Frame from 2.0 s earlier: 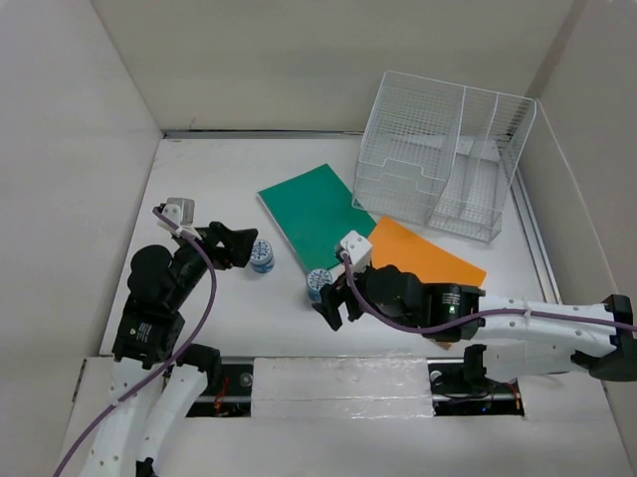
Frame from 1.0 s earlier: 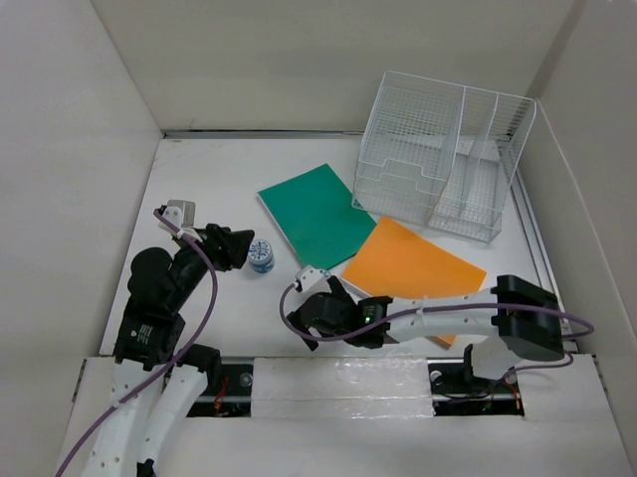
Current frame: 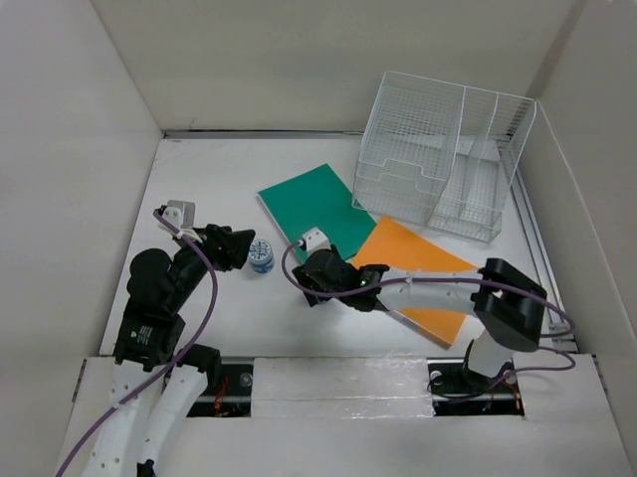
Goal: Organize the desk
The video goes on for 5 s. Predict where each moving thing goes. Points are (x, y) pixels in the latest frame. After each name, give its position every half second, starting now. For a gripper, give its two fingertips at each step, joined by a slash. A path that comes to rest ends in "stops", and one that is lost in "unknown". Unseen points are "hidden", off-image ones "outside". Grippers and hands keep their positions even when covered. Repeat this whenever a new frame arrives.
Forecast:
blue jar with patterned lid: (320, 285) (379, 98) (399, 98) (406, 105) stops
blue jar with patterned lid: (261, 256) (261, 256) (261, 256) (261, 256) (261, 256) (261, 256) (261, 256) (261, 256) (363, 129) hidden (422, 130)
robot's left gripper: (232, 226)/(254, 229) (235, 227)/(256, 231) (237, 227)/(258, 231) (239, 228)/(259, 232) (237, 227)/(258, 231) (212, 226)/(223, 224) (201, 230)/(225, 223) (201, 229)/(225, 223) (205, 230)/(229, 224) (211, 228)/(236, 223) (219, 229)/(244, 223)
robot's right gripper: (305, 287)/(326, 273) (371, 86)/(402, 85) (390, 88)/(416, 88) (393, 87)/(421, 88) (398, 78)/(429, 78) (294, 250)/(314, 235) (257, 273)/(279, 253) (249, 261)/(267, 247) (332, 136)/(358, 129) (409, 111)/(435, 112) (407, 125)/(439, 126)

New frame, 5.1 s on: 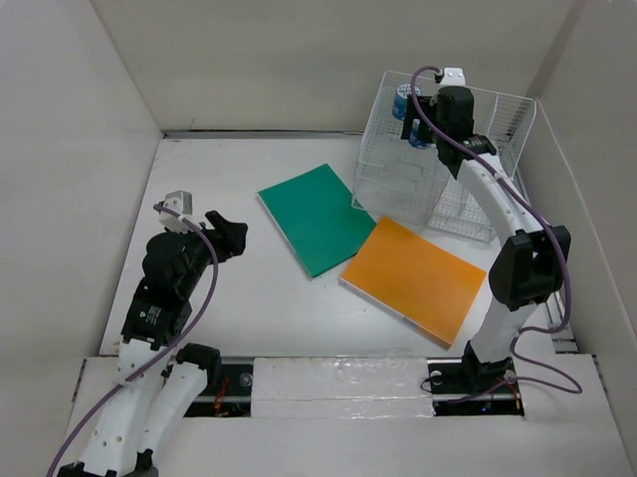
green folder: (318, 219) (318, 219) (318, 219) (318, 219) (311, 229) (295, 251) (299, 248) (313, 251) (316, 253) (318, 252) (330, 250)
orange folder: (414, 281) (414, 281) (414, 281) (414, 281) (414, 284) (412, 292) (412, 292) (418, 297) (421, 297) stops
robot's left gripper: (220, 229)/(245, 224) (216, 229)/(237, 224) (200, 229)/(221, 221) (196, 230)/(218, 222) (194, 230)/(215, 221) (192, 229)/(213, 221) (186, 222)/(207, 215) (185, 223)/(211, 214) (218, 225)/(246, 216) (229, 246)/(252, 227) (246, 260)/(267, 238)
robot's right gripper: (407, 123)/(440, 124) (373, 135)/(377, 135) (302, 253)/(319, 241) (295, 249)/(300, 245) (289, 273)/(289, 273) (278, 293)/(298, 276) (278, 275)/(283, 271) (290, 269)/(291, 269) (291, 254)/(300, 247) (305, 285)/(313, 278) (320, 282)/(320, 282)

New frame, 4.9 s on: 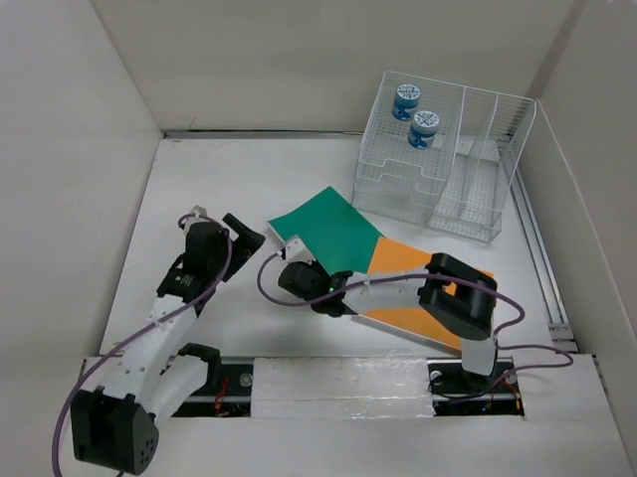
green folder: (329, 248) (334, 258) (323, 264) (316, 265) (309, 263) (309, 262) (360, 208) (479, 125) (520, 91) (512, 73) (494, 104)
robot's left gripper: (241, 259)/(263, 237) (257, 256)/(276, 234) (264, 249)/(277, 234) (272, 233)/(273, 231) (263, 230)/(265, 228) (261, 238)/(263, 235) (227, 198)/(245, 185) (247, 220)/(265, 211) (260, 230)/(280, 225) (263, 229)/(284, 224) (261, 218)/(283, 215)
robot's right gripper: (314, 277)/(314, 277) (320, 287)/(320, 287) (309, 291)/(309, 291) (301, 298)/(316, 286) (267, 290)/(297, 266) (278, 274)/(292, 262) (317, 230)/(334, 221) (458, 120)/(480, 122) (506, 78)/(528, 80) (496, 86)/(516, 84) (492, 113)/(498, 113)

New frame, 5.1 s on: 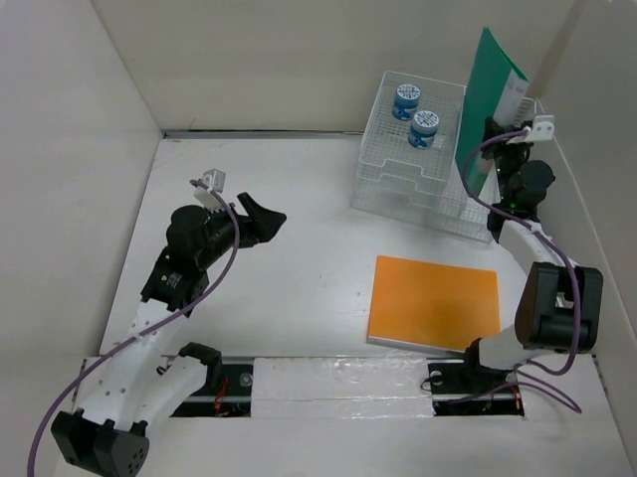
blue jar with patterned lid: (423, 129) (423, 129) (422, 126) (420, 122) (415, 121) stops
green folder: (489, 113) (473, 125) (474, 130) (475, 127) (470, 131) (466, 133) (466, 133) (467, 133) (470, 127) (479, 106) (477, 107)
robot's right gripper: (487, 116)/(493, 115) (470, 126)/(476, 127) (472, 131)/(477, 132) (469, 125)/(475, 126) (453, 142)/(482, 151) (481, 100)/(518, 117) (490, 84)/(530, 96) (476, 100)/(511, 108) (492, 110)/(492, 110) (495, 105)/(495, 105) (488, 109)/(488, 109)

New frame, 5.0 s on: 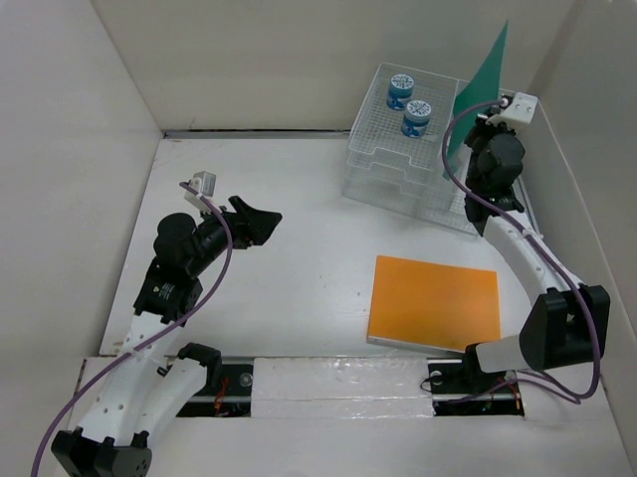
green folder: (477, 107) (466, 128) (459, 137) (463, 135) stops
orange folder: (434, 305) (434, 305) (434, 305) (434, 305) (434, 305) (434, 305) (437, 306) (441, 308) (422, 303) (395, 298) (395, 298)
robot's left gripper: (258, 215)/(279, 214) (258, 215)/(280, 214) (258, 215)/(279, 214) (284, 233)/(302, 231) (352, 311)/(369, 318) (366, 314)/(379, 318) (370, 321)/(380, 323) (379, 328)/(381, 329) (350, 307)/(352, 307) (304, 270)/(306, 270) (378, 297)/(391, 303)
robot's right gripper: (488, 109)/(488, 109) (478, 131)/(478, 131) (468, 132)/(468, 132) (454, 129)/(488, 140) (461, 137)/(496, 149) (447, 157)/(480, 167) (447, 158)/(480, 168) (443, 167)/(476, 177) (439, 198)/(462, 207) (438, 241)/(442, 243) (439, 238)/(459, 247)

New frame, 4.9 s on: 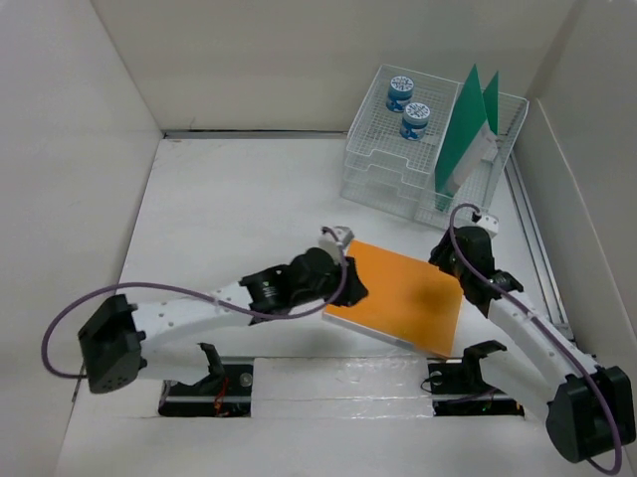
orange folder: (395, 298) (393, 297) (375, 292) (362, 293) (361, 292) (356, 279) (358, 250) (348, 252) (339, 257) (334, 263) (327, 266)
robot's left gripper: (356, 287)/(365, 290) (386, 313)/(399, 320) (346, 291)/(356, 292) (316, 285)/(328, 284) (289, 292)/(310, 286) (290, 297)/(310, 292) (289, 299)/(310, 293) (302, 308)/(320, 294) (323, 310)/(339, 291) (327, 297)/(332, 290) (319, 289)/(322, 286)
robot's right gripper: (433, 250)/(448, 256) (457, 212)/(478, 223) (434, 247)/(462, 262) (410, 268)/(435, 282) (409, 279)/(427, 293) (413, 272)/(413, 272) (410, 229)/(410, 229) (398, 238)/(398, 238) (385, 243)/(385, 243) (385, 255)/(385, 255) (379, 261)/(402, 270)

